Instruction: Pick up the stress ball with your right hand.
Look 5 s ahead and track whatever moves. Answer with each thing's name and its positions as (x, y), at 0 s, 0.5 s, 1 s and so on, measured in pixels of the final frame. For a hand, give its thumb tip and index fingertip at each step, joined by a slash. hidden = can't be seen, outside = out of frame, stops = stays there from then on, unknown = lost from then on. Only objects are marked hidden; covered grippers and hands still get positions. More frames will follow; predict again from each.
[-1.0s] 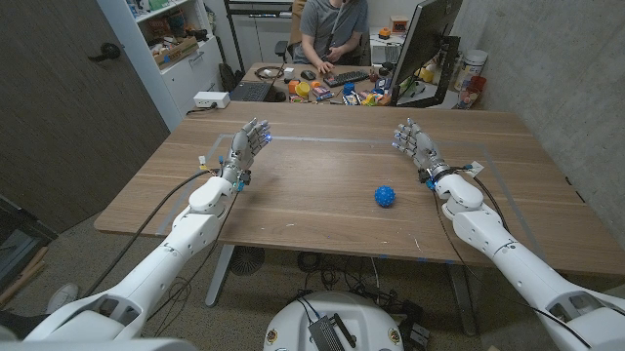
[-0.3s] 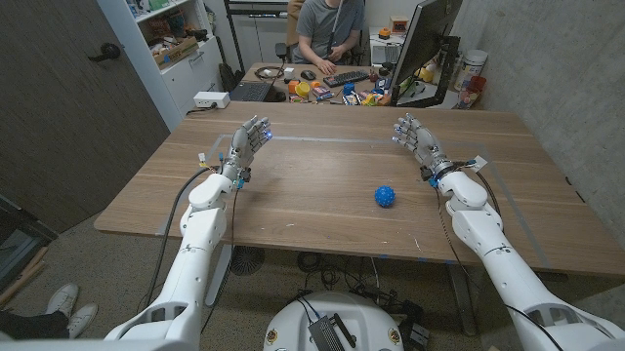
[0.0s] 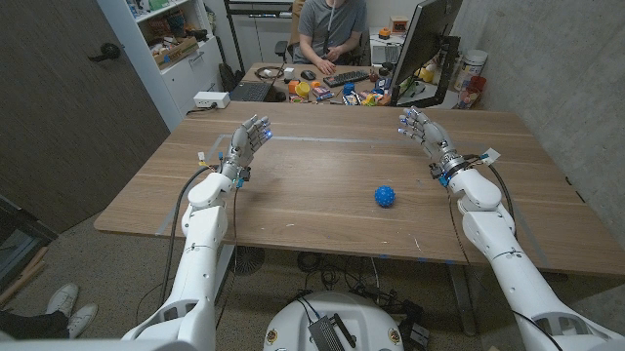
blue stress ball: (385, 196) (385, 196) (385, 196) (385, 196) (385, 196) (385, 196) (385, 196) (385, 196) (385, 196) (388, 194) (391, 184)
left robot hand: (256, 115)/(268, 118) (256, 113)/(267, 115) (257, 110)/(268, 113) (258, 108)/(270, 111) (261, 108)/(272, 110) (262, 107)/(274, 110) (265, 103)/(275, 108) (268, 100)/(278, 106) (271, 98)/(282, 104) (273, 95)/(284, 101) (274, 93)/(287, 100)
right robot hand: (407, 117)/(404, 110) (405, 126)/(406, 107) (397, 134)/(396, 114) (380, 161)/(378, 131) (371, 178)/(368, 148) (368, 184)/(365, 157) (370, 190)/(366, 169) (373, 195)/(369, 174) (377, 198)/(371, 176) (384, 194)/(372, 176) (387, 182)/(375, 165)

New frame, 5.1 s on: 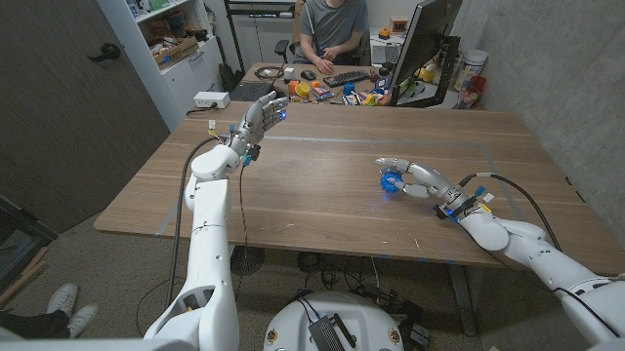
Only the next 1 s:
blue stress ball: (392, 180) (394, 149) (408, 91)
right robot hand: (388, 179)/(376, 161) (393, 146)/(382, 124) (408, 86)/(399, 59)

